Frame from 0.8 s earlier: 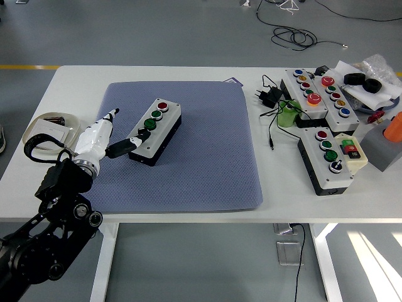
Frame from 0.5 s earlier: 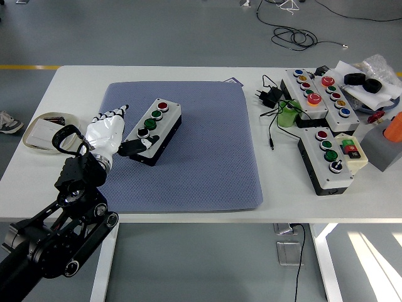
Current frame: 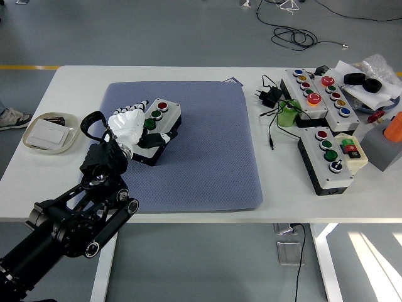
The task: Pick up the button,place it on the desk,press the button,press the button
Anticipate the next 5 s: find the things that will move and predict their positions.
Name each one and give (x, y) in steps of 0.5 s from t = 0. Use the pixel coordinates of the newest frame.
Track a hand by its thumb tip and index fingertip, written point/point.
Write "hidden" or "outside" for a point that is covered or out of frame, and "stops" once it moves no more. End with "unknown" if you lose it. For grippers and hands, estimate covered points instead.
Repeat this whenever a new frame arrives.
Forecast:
grey push-button control box: (155, 131) (152, 130) (150, 129) (146, 127) (150, 125) (169, 120) (192, 134) (182, 145) (179, 148) stops
left robot hand: (176, 133)/(147, 102) (171, 134)/(143, 103) (166, 136)/(139, 104) (160, 141)/(137, 106) (159, 139)/(140, 105) (172, 135)/(159, 99) (188, 150)/(193, 110) (178, 160)/(185, 123) (176, 163)/(182, 123) (179, 161)/(185, 114) (189, 147)/(195, 103)
human hand with bracelet on the left: outside outside outside outside outside (19, 31)/(14, 35) (49, 25)/(45, 29) (98, 24)/(95, 28) (112, 21)/(109, 25) (86, 9)/(84, 12) (43, 5)/(40, 8)
human hand on the right: outside outside outside (19, 7)/(23, 5) (40, 8)/(44, 6) outside outside outside outside outside outside

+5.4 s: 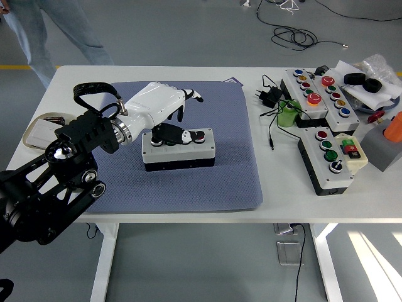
left robot hand: (198, 135)/(202, 101) (185, 150)/(191, 128) (182, 155)/(187, 134) (180, 158)/(186, 136) (188, 157)/(194, 134) (195, 156)/(202, 133) (188, 162)/(195, 135) (199, 140)/(202, 116) (180, 74)/(166, 48) (111, 47)/(111, 47) (78, 48)/(91, 55)

